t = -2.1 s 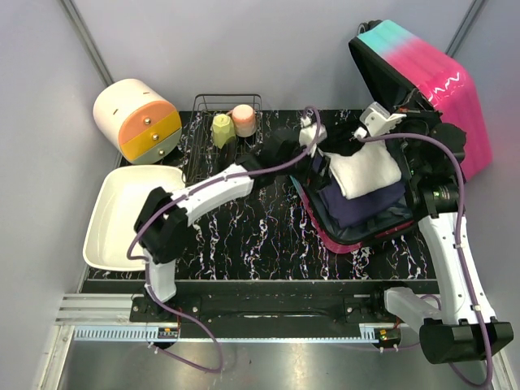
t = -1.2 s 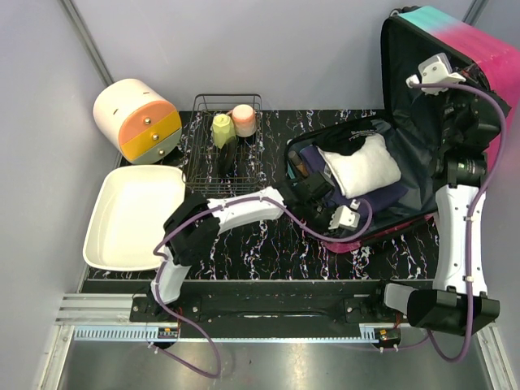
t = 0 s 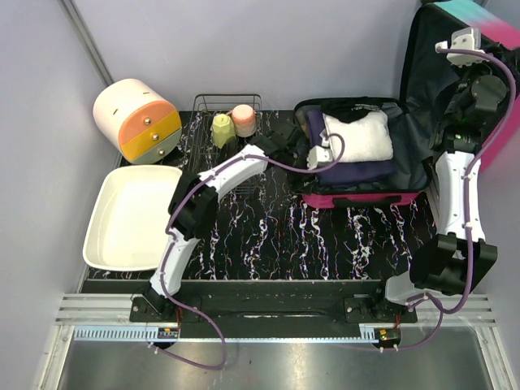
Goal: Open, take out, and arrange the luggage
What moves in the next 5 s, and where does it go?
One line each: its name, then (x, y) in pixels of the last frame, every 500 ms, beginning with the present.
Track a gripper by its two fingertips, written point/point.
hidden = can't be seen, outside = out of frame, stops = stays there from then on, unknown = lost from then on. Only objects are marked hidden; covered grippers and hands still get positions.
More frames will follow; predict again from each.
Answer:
white plastic basin: (134, 218) (134, 218) (134, 218) (134, 218) (131, 216) (142, 188) (171, 178) (233, 203) (258, 219) (258, 235) (258, 236)
left gripper: (299, 188)/(307, 184) (265, 155)/(278, 143) (204, 148)/(209, 132) (169, 213)/(183, 213) (168, 221)/(175, 221) (172, 216)/(178, 213) (193, 223)/(198, 218) (245, 251)/(249, 245) (265, 268)/(269, 262) (262, 282)/(268, 273) (246, 210)/(267, 203)
right gripper: (490, 54)/(501, 49) (458, 81)/(466, 71) (433, 97)/(434, 86) (414, 128)/(412, 114) (410, 131)/(407, 116) (404, 137)/(400, 122) (398, 144)/(393, 129) (391, 153)/(386, 137) (388, 162)/(382, 145) (390, 173)/(381, 153) (380, 142)/(371, 123)

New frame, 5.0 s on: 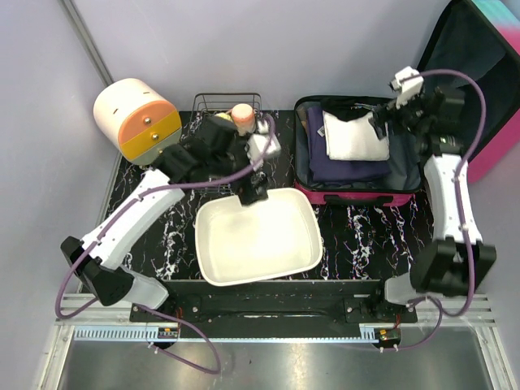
black garment: (351, 110) (351, 110) (351, 110) (351, 110) (353, 105) (357, 97) (356, 90) (345, 94) (316, 119) (297, 142) (284, 169)
left gripper: (245, 205)/(266, 197) (224, 171)/(242, 150) (221, 169)/(240, 163) (221, 168)/(240, 164) (221, 168)/(240, 164) (221, 166)/(241, 163) (222, 162)/(240, 159) (228, 158)/(246, 154) (244, 155)/(265, 150) (253, 164)/(273, 158) (252, 188)/(271, 183)
right gripper: (379, 139)/(370, 120) (350, 110)/(339, 92) (335, 114)/(322, 100) (333, 116)/(322, 105) (339, 104)/(334, 98) (356, 91)/(352, 86) (358, 81)/(355, 76) (349, 82)/(346, 76) (319, 101)/(317, 98) (296, 122)/(294, 119) (282, 142)/(283, 136)

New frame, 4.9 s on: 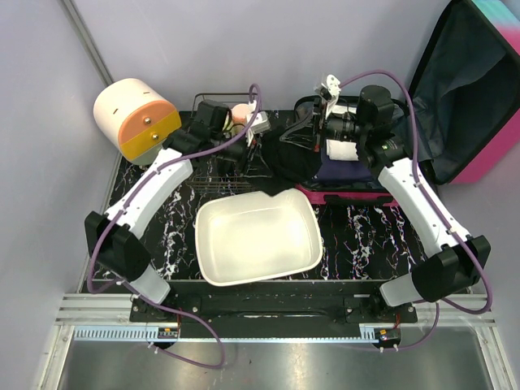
black garment: (288, 161) (259, 226) (247, 238) (239, 239) stops
white towel: (357, 135) (357, 135) (357, 135) (357, 135) (357, 135) (357, 134) (356, 133) (355, 128) (353, 129) (339, 151) (319, 183)
left gripper: (253, 180)/(274, 175) (243, 238)/(248, 237) (235, 246)/(239, 244) (227, 228)/(234, 224) (222, 194)/(232, 189) (222, 183)/(236, 176) (222, 178)/(238, 171) (222, 178)/(238, 171) (217, 174)/(235, 173) (213, 174)/(235, 176) (208, 183)/(231, 183)
right gripper: (282, 141)/(280, 137) (286, 149)/(299, 124) (292, 150)/(309, 128) (311, 150)/(319, 131) (342, 151)/(334, 137) (352, 162)/(345, 151) (355, 166)/(350, 158) (357, 152)/(354, 146) (358, 137)/(356, 133) (345, 155)/(342, 151) (315, 190)/(312, 187)

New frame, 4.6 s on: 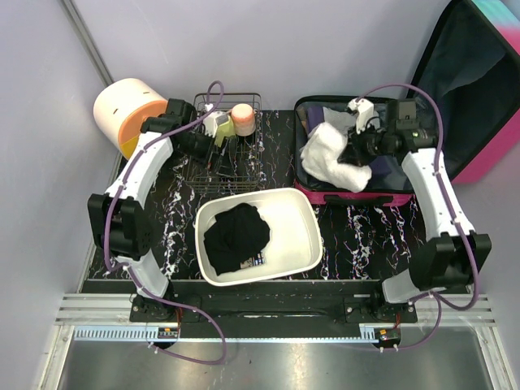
white towel: (334, 158) (314, 191) (300, 212) (287, 229) (279, 233) stops
left gripper: (213, 174)/(235, 177) (206, 187)/(230, 186) (204, 194)/(227, 192) (202, 197)/(224, 193) (200, 197)/(222, 193) (199, 196)/(219, 189) (203, 178)/(219, 168) (206, 162)/(223, 154) stops
right gripper: (340, 162)/(338, 158) (306, 201)/(303, 197) (284, 223)/(281, 220) (271, 230)/(267, 227) (271, 224)/(259, 224) (274, 223)/(259, 223) (304, 183)/(289, 177) (343, 159)/(331, 151) (363, 153)/(351, 144) (361, 154)/(352, 145) (354, 145)/(348, 140)

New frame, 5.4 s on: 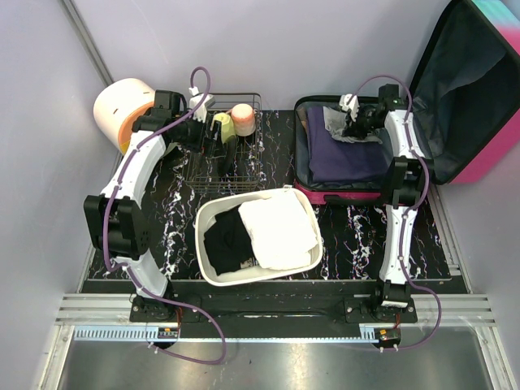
grey garment: (350, 126) (343, 136) (319, 176) (274, 208) (252, 227) (243, 238) stops
left gripper: (206, 158)/(226, 155) (205, 163)/(225, 162) (201, 175)/(221, 171) (197, 184)/(216, 178) (189, 193)/(208, 186) (185, 199)/(204, 192) (184, 177)/(204, 168) (207, 155)/(226, 149) (220, 151)/(238, 149) stops
right gripper: (347, 136)/(343, 133) (345, 126)/(342, 123) (312, 171)/(309, 168) (267, 200)/(263, 198) (236, 229)/(233, 227) (233, 251)/(224, 243) (280, 194)/(269, 184) (353, 165)/(339, 157) (370, 181)/(355, 174) (360, 179)/(353, 174) (361, 151)/(357, 148)

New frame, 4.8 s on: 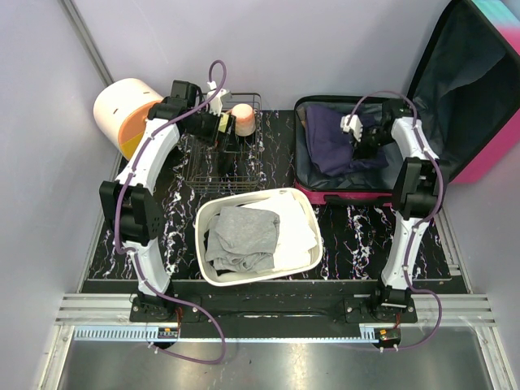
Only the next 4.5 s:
dark purple garment: (344, 141) (351, 133) (357, 146) (331, 164) (317, 171) (305, 176) (295, 173) (295, 173) (296, 172) (298, 170)
left gripper: (221, 152)/(240, 151) (219, 151)/(238, 150) (219, 159)/(237, 159) (237, 165)/(259, 159) (257, 168)/(274, 159) (273, 166)/(280, 163) (260, 170)/(263, 167) (257, 170)/(260, 168) (258, 169)/(261, 167) (262, 166)/(265, 163)
right gripper: (357, 159)/(353, 156) (367, 134)/(364, 131) (367, 144)/(364, 140) (320, 164)/(318, 161) (300, 171)/(297, 168) (291, 173)/(291, 166) (342, 136)/(359, 115) (335, 159)/(353, 171) (330, 161)/(331, 161) (334, 157)/(331, 154)

